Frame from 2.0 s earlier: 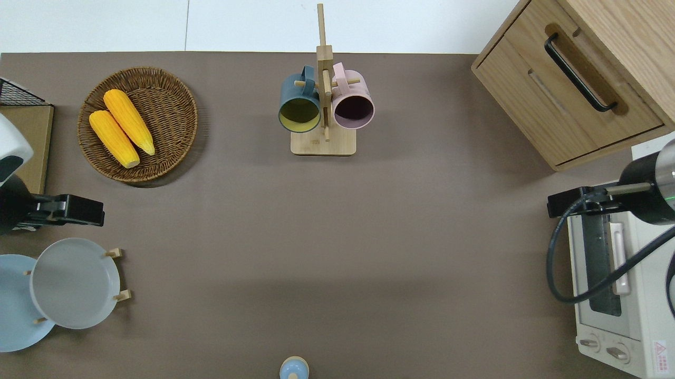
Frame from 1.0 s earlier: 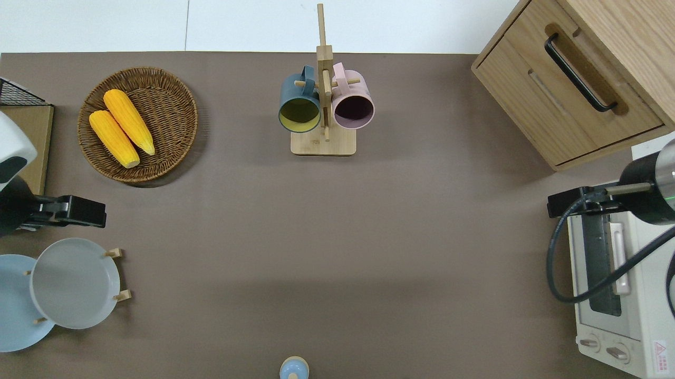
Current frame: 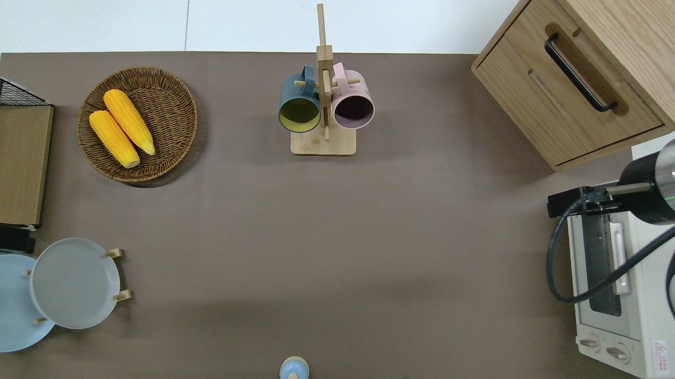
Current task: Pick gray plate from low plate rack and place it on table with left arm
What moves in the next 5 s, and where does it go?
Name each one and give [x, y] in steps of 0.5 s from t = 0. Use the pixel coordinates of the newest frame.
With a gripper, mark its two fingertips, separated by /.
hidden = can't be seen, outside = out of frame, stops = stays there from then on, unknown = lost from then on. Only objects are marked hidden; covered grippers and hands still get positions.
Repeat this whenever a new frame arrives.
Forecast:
gray plate: [75, 283] [75, 283] [75, 283] [75, 283] [75, 283] [75, 283] [73, 283] [65, 283] [51, 283] [30, 286] [10, 278]
left gripper: [29, 237]/[33, 247] outside [46, 265]/[47, 272] [49, 272]/[51, 279] [52, 279]/[56, 285] [55, 284]/[58, 289] [52, 284]/[53, 287] [42, 284]/[44, 287] [28, 283]/[29, 287] outside outside

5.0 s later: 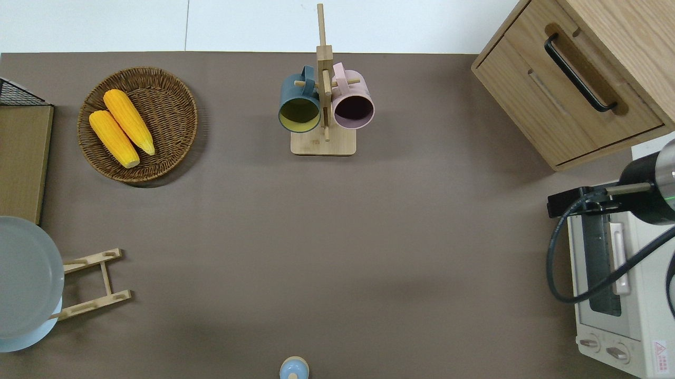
gray plate: [10, 278] [19, 264] [120, 269] [194, 276] [211, 281] [215, 278] [218, 275] stops
left gripper: outside outside outside [179, 263]/[176, 269] [199, 267]/[194, 273] [200, 266]/[196, 272] [202, 265]/[197, 270] [205, 257]/[196, 264] [186, 238]/[182, 247] [152, 216]/[150, 226] [127, 207]/[126, 219]

